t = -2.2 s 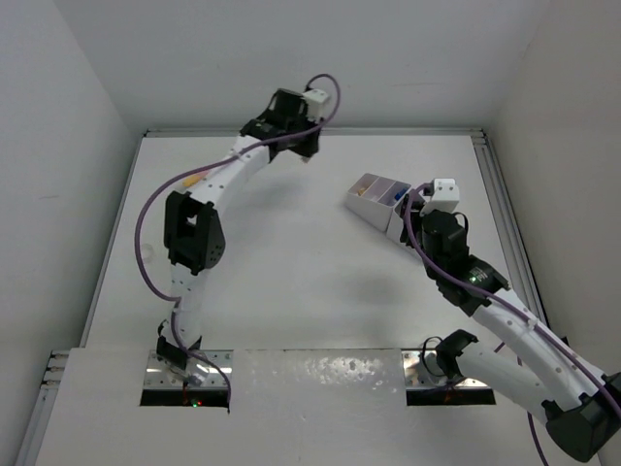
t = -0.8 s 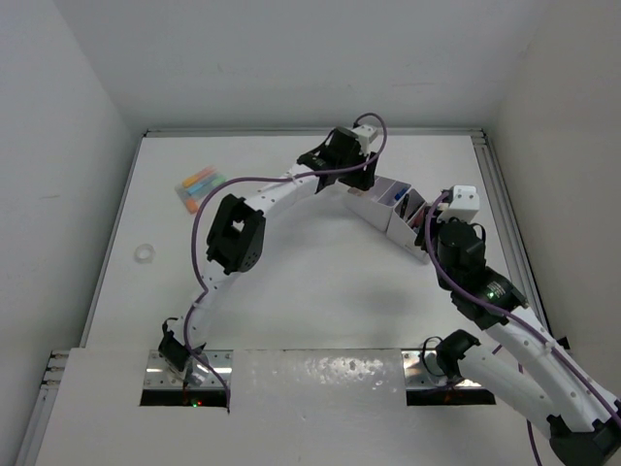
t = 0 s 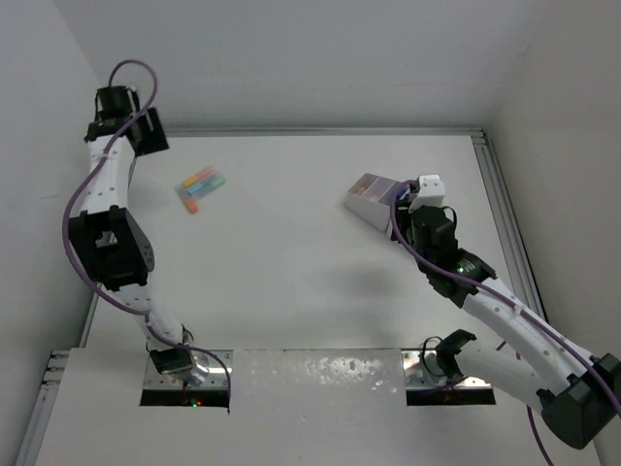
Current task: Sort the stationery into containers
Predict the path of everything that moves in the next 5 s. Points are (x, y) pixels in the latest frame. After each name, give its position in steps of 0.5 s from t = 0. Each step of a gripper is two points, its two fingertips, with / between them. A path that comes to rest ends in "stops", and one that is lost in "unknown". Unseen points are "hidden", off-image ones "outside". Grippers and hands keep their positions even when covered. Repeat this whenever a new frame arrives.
clear tape roll: hidden hidden (145, 253) (145, 253) (144, 251) (146, 203) (242, 163) (346, 163) (367, 177) (376, 184) hidden
robot's left gripper: (142, 153)/(167, 147) (116, 255)/(123, 252) (118, 251)/(127, 247) (131, 248)/(141, 244) (138, 255)/(142, 254) (127, 239)/(130, 238) (253, 113)/(256, 114) (344, 164)/(346, 165) (366, 176)/(368, 177) (368, 178)/(370, 180) (369, 178)/(375, 183)
robot's right gripper: (396, 215)/(413, 214) (380, 209)/(397, 206) (381, 207)/(397, 204) (382, 207)/(398, 204) (387, 204)/(404, 202) (390, 205)/(408, 203) (405, 206)/(424, 206) (419, 212)/(438, 214) (424, 216)/(443, 218) (431, 219)/(451, 221) (433, 220)/(453, 222)

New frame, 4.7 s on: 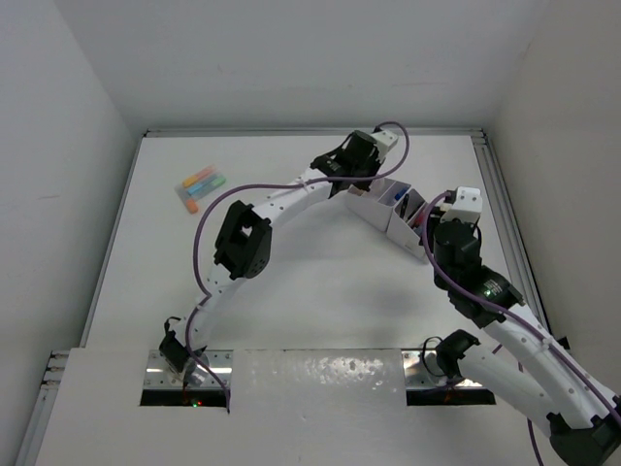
grey highlighter with orange cap: (186, 199) (186, 199) (186, 199) (186, 199) (186, 199) (186, 199) (186, 200) (183, 202) (173, 192) hidden hidden
robot's left gripper: (369, 178)/(372, 180) (370, 180)/(377, 186) (371, 170)/(384, 181) (272, 128)/(294, 131) (171, 185)/(191, 178) (177, 194)/(190, 189) (178, 199)/(190, 195) (180, 208)/(187, 205) (173, 206)/(180, 204) (263, 140)/(270, 143) (316, 165)/(322, 170)
robot's right gripper: (432, 219)/(451, 222) (434, 220)/(454, 223) (434, 221)/(454, 223) (427, 220)/(446, 222) (408, 216)/(425, 216) (413, 213)/(431, 215) (416, 214)/(434, 215) (417, 213)/(436, 215) (417, 214)/(437, 216) (365, 174)/(388, 173) (333, 147)/(348, 149)

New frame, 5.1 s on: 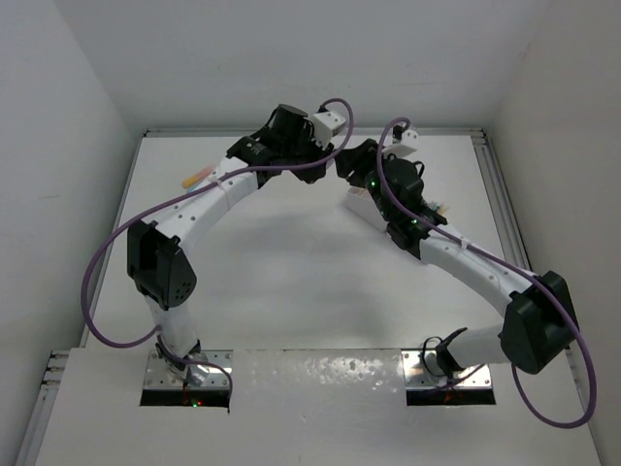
robot's left gripper: (319, 168)/(325, 173) (328, 173)/(333, 179) (329, 174)/(335, 180) (324, 170)/(344, 190) (264, 148)/(295, 161) (204, 147)/(239, 151) (171, 154)/(207, 153) (166, 156)/(201, 152) (179, 163)/(183, 163) (182, 167)/(196, 169) (186, 172)/(201, 177)
robot's right gripper: (337, 150)/(349, 153) (345, 149)/(355, 155) (346, 153)/(357, 161) (346, 157)/(348, 159) (443, 176)/(446, 178) (462, 208)/(465, 210) (451, 209)/(454, 211) (446, 214)/(461, 223) (453, 187)/(472, 197) (430, 191)/(450, 198) (432, 194)/(452, 200)

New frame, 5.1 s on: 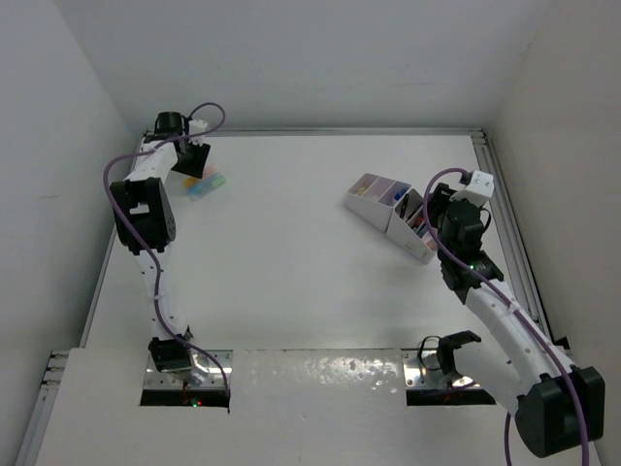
peach highlighter with yellow cap: (198, 177) (200, 177) (199, 175) (250, 117) (302, 116) (334, 147) (344, 159) (372, 183) (429, 225) (439, 234) (439, 239)
robot's left gripper: (186, 172)/(201, 177) (187, 177)/(200, 181) (191, 178)/(197, 180) (197, 135)/(204, 137) (307, 136)/(312, 142) (327, 157)/(332, 163) (330, 160)/(335, 166) (293, 137)/(319, 159) (206, 130)/(241, 140) (183, 133)/(219, 141) (174, 146)/(209, 154)
robot's right gripper: (432, 194)/(452, 201) (435, 196)/(456, 202) (437, 197)/(459, 203) (410, 181)/(431, 185) (360, 139)/(378, 145) (353, 138)/(368, 146) (350, 137)/(351, 138) (407, 141)/(410, 142) (458, 215)/(461, 217) (457, 214)/(460, 216) (448, 210)/(465, 223)

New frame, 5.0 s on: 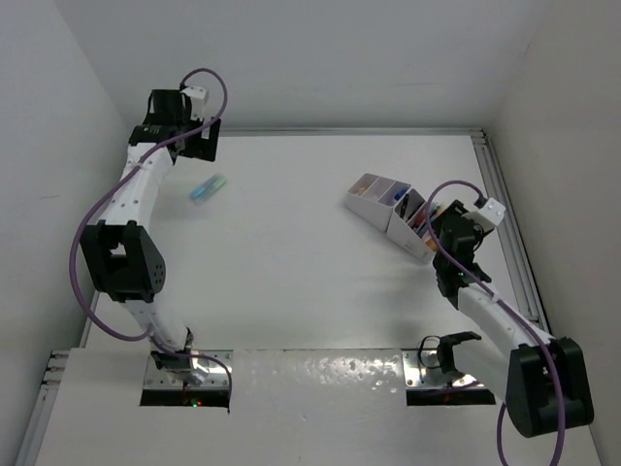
blue highlighter: (205, 187) (205, 187) (205, 187) (205, 186) (203, 179) (262, 163) (321, 150) (330, 161) (396, 181) (442, 231) (439, 234)
robot's left gripper: (175, 144)/(211, 152) (189, 182)/(203, 188) (190, 179)/(201, 183) (194, 187)/(204, 191) (195, 184)/(200, 185) (251, 119)/(256, 122) (314, 155)/(317, 160) (322, 163)/(325, 168) (251, 134)/(281, 152) (191, 155)/(224, 165) (181, 173)/(213, 183)
robot's right gripper: (447, 211)/(464, 223) (443, 187)/(465, 197) (438, 191)/(461, 199) (439, 191)/(462, 199) (438, 190)/(461, 198) (377, 152)/(402, 153) (329, 142)/(349, 138) (334, 137)/(335, 137) (416, 159)/(420, 161) (455, 212)/(459, 213) (447, 221)/(450, 223)

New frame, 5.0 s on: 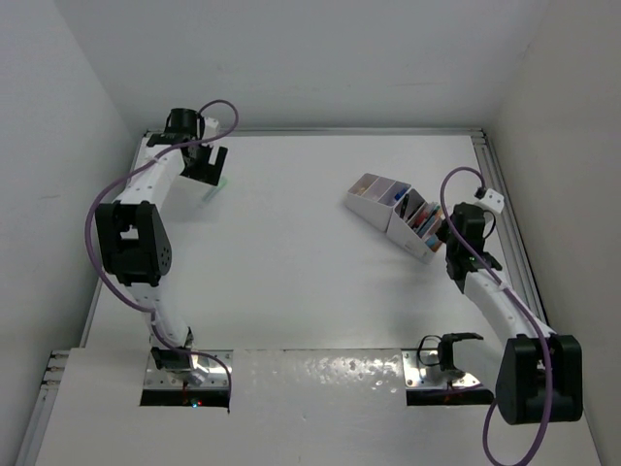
green highlighter: (213, 191) hidden hidden (220, 173) (266, 147) (333, 148) (375, 170) (417, 192) (454, 211) hidden hidden
robot's left gripper: (181, 173)/(213, 183) (184, 190)/(213, 201) (195, 192)/(209, 196) (208, 192)/(213, 193) (273, 136)/(279, 140) (308, 155)/(312, 160) (313, 161)/(317, 166) (295, 148)/(319, 172) (242, 140)/(272, 157) (237, 139)/(268, 155) (234, 138)/(265, 154)
robot's right gripper: (447, 221)/(450, 223) (443, 213)/(463, 224) (445, 200)/(466, 210) (446, 194)/(466, 203) (372, 156)/(393, 159) (325, 139)/(344, 142) (325, 142)/(338, 146) (367, 154)/(371, 156) (457, 202)/(462, 205) (448, 219)/(453, 221) (444, 225)/(448, 227)

